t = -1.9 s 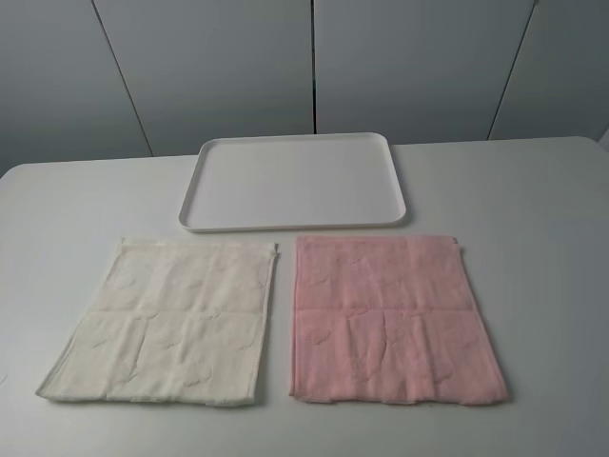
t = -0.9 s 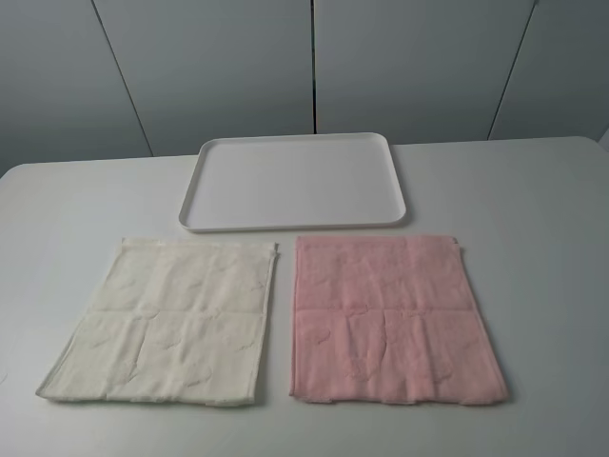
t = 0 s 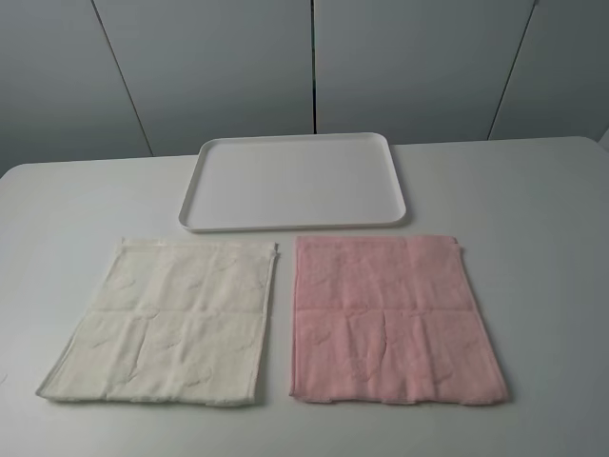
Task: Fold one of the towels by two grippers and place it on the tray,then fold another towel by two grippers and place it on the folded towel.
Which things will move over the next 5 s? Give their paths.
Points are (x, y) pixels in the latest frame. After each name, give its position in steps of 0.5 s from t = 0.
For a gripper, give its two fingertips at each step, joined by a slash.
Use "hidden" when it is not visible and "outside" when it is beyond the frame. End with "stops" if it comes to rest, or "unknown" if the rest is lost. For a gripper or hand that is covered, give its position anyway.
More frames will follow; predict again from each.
left gripper: outside outside outside outside outside (273, 334)/(280, 261) (282, 376)/(289, 298) (291, 413)/(298, 332) (296, 427)/(303, 346) (300, 430)/(307, 350) (301, 428)/(307, 348)
right gripper: outside outside outside outside outside (502, 310)/(507, 228) (506, 329)/(503, 246) (509, 346)/(498, 263) (510, 355)/(490, 272) (512, 396)/(492, 309) (516, 433)/(495, 344)

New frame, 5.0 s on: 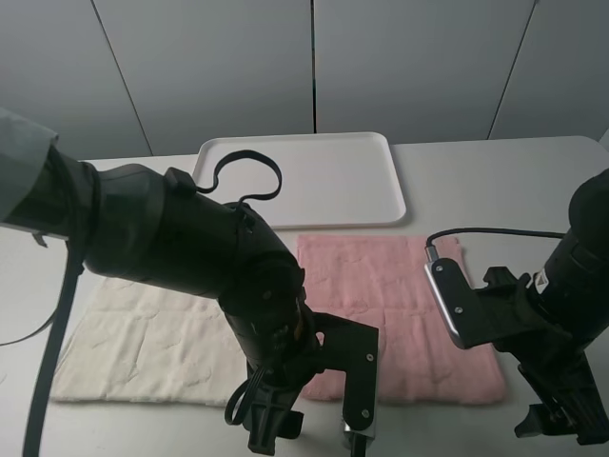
left gripper: (301, 428)/(307, 348) (301, 428)/(307, 348) (302, 428)/(308, 348) (303, 427)/(308, 348) (303, 427)/(308, 348) (303, 427)/(309, 348) (307, 424)/(312, 350) (308, 400)/(311, 361) (309, 376)/(310, 368) (307, 376)/(307, 369) (310, 361)/(311, 354)
right gripper: (516, 432)/(495, 343) (518, 445)/(498, 356) (515, 448)/(496, 363) (513, 451)/(494, 368) (508, 448)/(493, 373) (493, 394)/(489, 380) (478, 385)/(476, 374) (476, 386)/(475, 375) (475, 387)/(474, 376) (466, 388)/(466, 376) (470, 378)/(472, 367)

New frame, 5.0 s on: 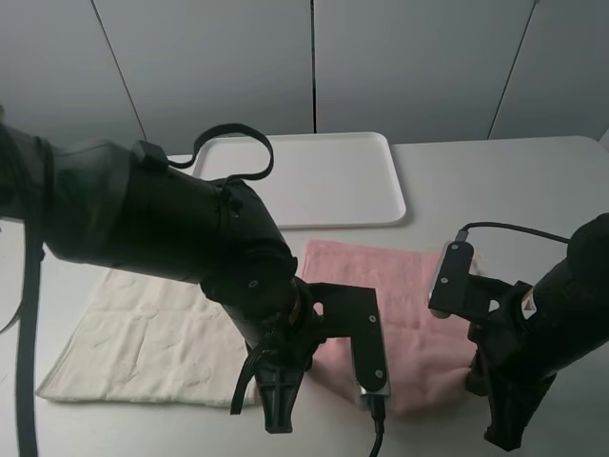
pink towel: (390, 326) (400, 299) (404, 288) (408, 278) stops
left gripper: (309, 365)/(310, 358) (318, 319)/(319, 312) (324, 293)/(325, 286) (330, 267)/(330, 261) (328, 259)/(325, 243) (322, 251)/(299, 231) (320, 244)/(266, 231) (326, 266)/(271, 253) (323, 282)/(269, 268) stops
right gripper: (468, 383)/(470, 371) (488, 328)/(490, 320) (495, 298)/(499, 290) (503, 267)/(507, 260) (479, 271)/(482, 255) (461, 263)/(473, 242) (466, 236)/(507, 222) (463, 264)/(545, 260) (460, 268)/(540, 265) (456, 275)/(535, 269) (447, 270)/(520, 260)

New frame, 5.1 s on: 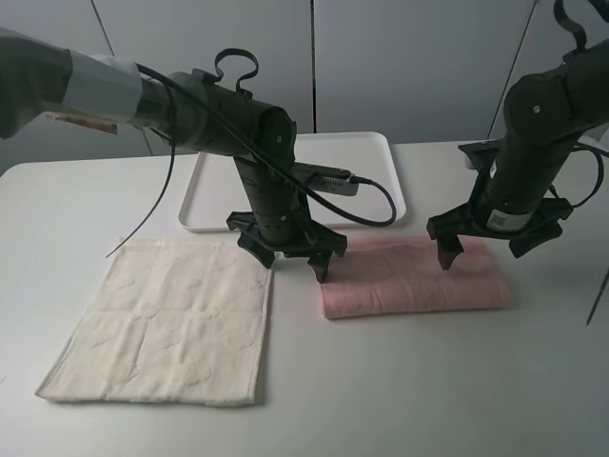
right gripper: (444, 268)/(516, 257) (450, 261)/(519, 260) (453, 272)/(519, 271) (453, 276)/(519, 273) (461, 277)/(512, 273) (463, 278)/(497, 270) (463, 278)/(496, 270) (463, 278)/(485, 269) (466, 277)/(479, 268) (464, 268)/(474, 259) (435, 254)/(447, 246)

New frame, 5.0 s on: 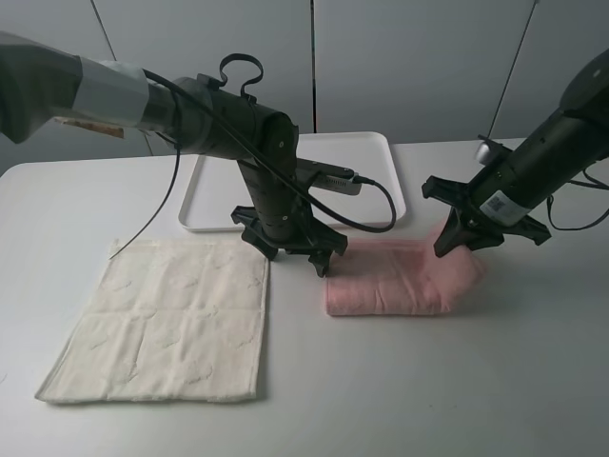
pink towel: (402, 273) (389, 267) (383, 265) (377, 263) stops
left gripper: (322, 276)/(272, 260) (322, 276)/(272, 260) (322, 276)/(272, 260) (323, 276)/(272, 260) (323, 275)/(272, 260) (323, 274)/(272, 259) (316, 266)/(264, 251) (288, 255)/(238, 242) (265, 227)/(217, 217) (253, 216)/(206, 207) (252, 219)/(206, 208)
right gripper: (438, 255)/(450, 248) (408, 239)/(418, 233) (396, 232)/(406, 227) (384, 225)/(395, 222) (365, 227)/(380, 223) (345, 216)/(393, 243) (357, 241)/(409, 256) (368, 234)/(423, 247) (385, 208)/(444, 226) (392, 218)/(448, 236) (386, 249)/(427, 264)

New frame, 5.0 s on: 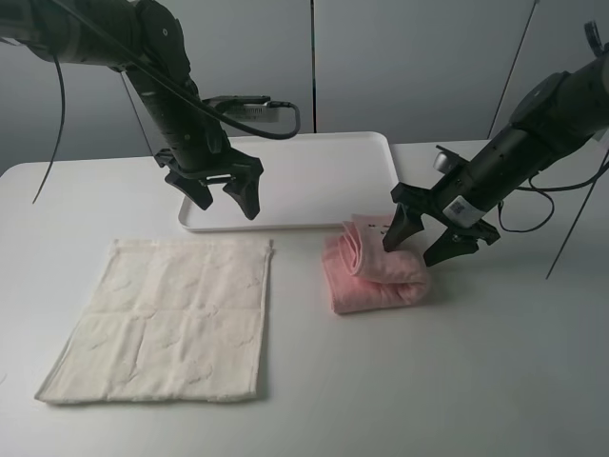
pink towel: (376, 265) (373, 265) (366, 263) (356, 261) (345, 226) (312, 115) (256, 107) (276, 155) (292, 166) (297, 169) (298, 170)
left gripper: (252, 219)/(206, 208) (252, 219)/(206, 208) (250, 214)/(203, 204) (245, 206)/(199, 197) (204, 163)/(156, 157) (151, 145)/(99, 143) (132, 147)/(81, 144) (112, 144)/(59, 143) stops
right gripper: (386, 249)/(427, 264) (376, 252)/(419, 262) (371, 251)/(406, 255) (369, 247)/(389, 245) (353, 205)/(364, 202) (321, 87)/(331, 91) (264, 79)/(273, 84) (282, 134)/(290, 137) (298, 151)/(307, 153) (308, 157)/(318, 159) (301, 138)/(329, 140)

